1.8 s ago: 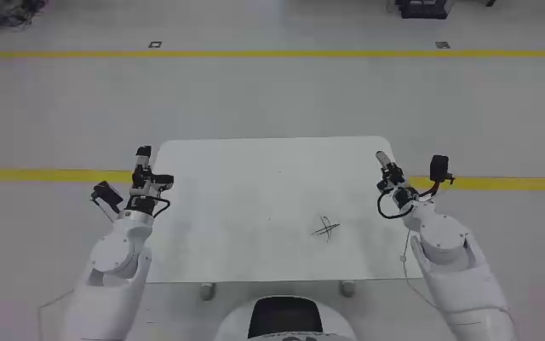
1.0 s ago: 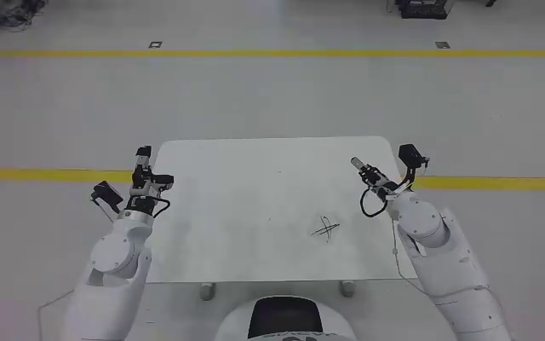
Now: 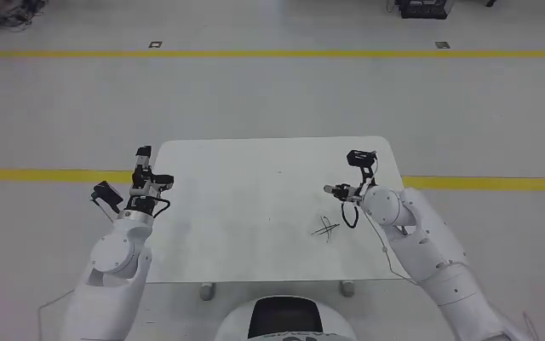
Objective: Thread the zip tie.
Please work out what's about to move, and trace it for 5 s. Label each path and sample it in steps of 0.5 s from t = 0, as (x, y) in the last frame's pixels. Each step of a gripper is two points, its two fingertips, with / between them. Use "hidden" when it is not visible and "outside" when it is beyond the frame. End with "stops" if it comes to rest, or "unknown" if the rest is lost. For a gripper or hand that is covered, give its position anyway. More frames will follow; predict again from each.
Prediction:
robot's right gripper: (324, 187)/(363, 192) (322, 192)/(361, 196) (319, 192)/(356, 200) (314, 208)/(356, 204) (310, 215)/(353, 212) (309, 215)/(351, 213) (312, 211)/(355, 217) (304, 211)/(346, 222) (305, 210)/(346, 222) (304, 212)/(345, 221) (312, 217)/(342, 222)

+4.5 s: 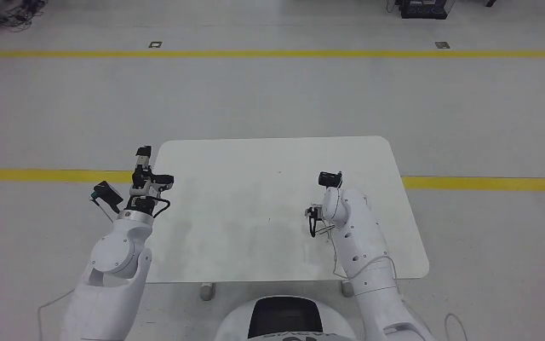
robot's right gripper: (304, 212)/(345, 221) (312, 217)/(342, 222) (316, 219)/(336, 222) (316, 220)/(333, 222) (314, 222)/(330, 224) (315, 224)/(331, 225) (321, 224)/(324, 224) (321, 221)/(325, 222) (317, 224)/(331, 226) (320, 226)/(328, 226) (323, 223)/(323, 223)

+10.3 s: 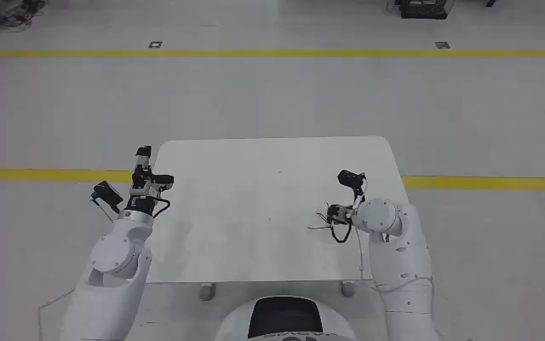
straight black zip tie: (330, 219) (334, 217) (335, 221) (336, 223) (335, 206) (333, 192) (330, 190) (326, 189) (320, 185) (314, 177) (315, 177)
robot's left gripper: (166, 179)/(146, 149) (166, 179)/(146, 149) (166, 179)/(146, 149) (166, 179)/(146, 149) (166, 179)/(146, 149) (166, 179)/(146, 149) (192, 163)/(189, 151) (211, 157)/(204, 150) (248, 168)/(282, 192) (274, 178)/(308, 224) (287, 178)/(312, 230)
robot's right gripper: (327, 214)/(327, 214) (330, 213)/(330, 213) (323, 211)/(324, 211) (330, 218)/(330, 218) (330, 198)/(330, 199) (331, 187)/(331, 187) (325, 184)/(325, 184) (325, 183)/(325, 183) (318, 184)/(318, 185) (312, 173)/(312, 173) (311, 172)/(311, 172)

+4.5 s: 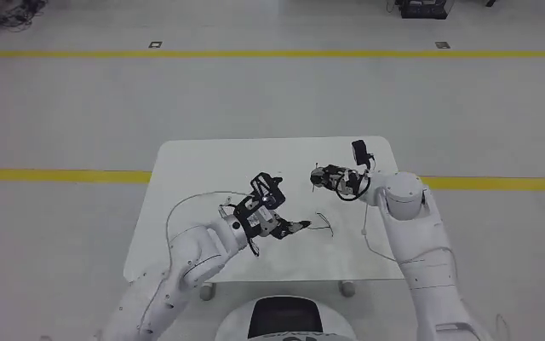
straight black zip tie: (314, 177) (315, 177) (317, 176) (314, 176) (310, 177) (306, 177) (304, 178) (302, 178) (300, 178) stops
robot's left gripper: (274, 178)/(308, 224) (287, 178)/(312, 230) (295, 179)/(307, 230) (297, 167)/(303, 217) (300, 172)/(304, 220) (299, 168)/(303, 216) (300, 181)/(301, 199) (301, 188)/(301, 189) (300, 181)/(300, 196) (298, 181)/(299, 193) (296, 181)/(297, 189)
robot's right gripper: (312, 173)/(312, 173) (311, 172)/(311, 172) (314, 172)/(314, 172) (308, 172)/(308, 173) (307, 171)/(307, 171) (302, 173)/(302, 173) (299, 173)/(299, 173) (299, 172)/(299, 173) (297, 173)/(297, 174) stops

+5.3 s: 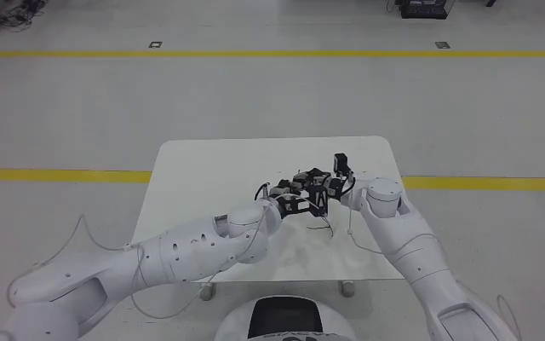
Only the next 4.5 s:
straight black zip tie: (297, 181) (296, 182) (289, 186) (281, 189) (275, 192) (275, 192) (274, 193) (271, 192) (274, 193) (279, 197)
robot's left gripper: (295, 181)/(296, 189) (294, 186)/(294, 186) (292, 187)/(292, 187) (289, 187)/(289, 187) (270, 190)/(270, 190) (270, 192)/(270, 192) (268, 191)/(268, 191) (261, 192)/(261, 192) (263, 192)/(263, 192) (270, 200)/(270, 200)
robot's right gripper: (294, 177)/(294, 178) (294, 178)/(294, 179) (305, 155)/(305, 192) (305, 154)/(305, 193) (305, 154)/(305, 193) (305, 154)/(305, 193) (305, 154)/(305, 193) (305, 154)/(305, 193) (311, 155)/(308, 192) (318, 180)/(313, 212)

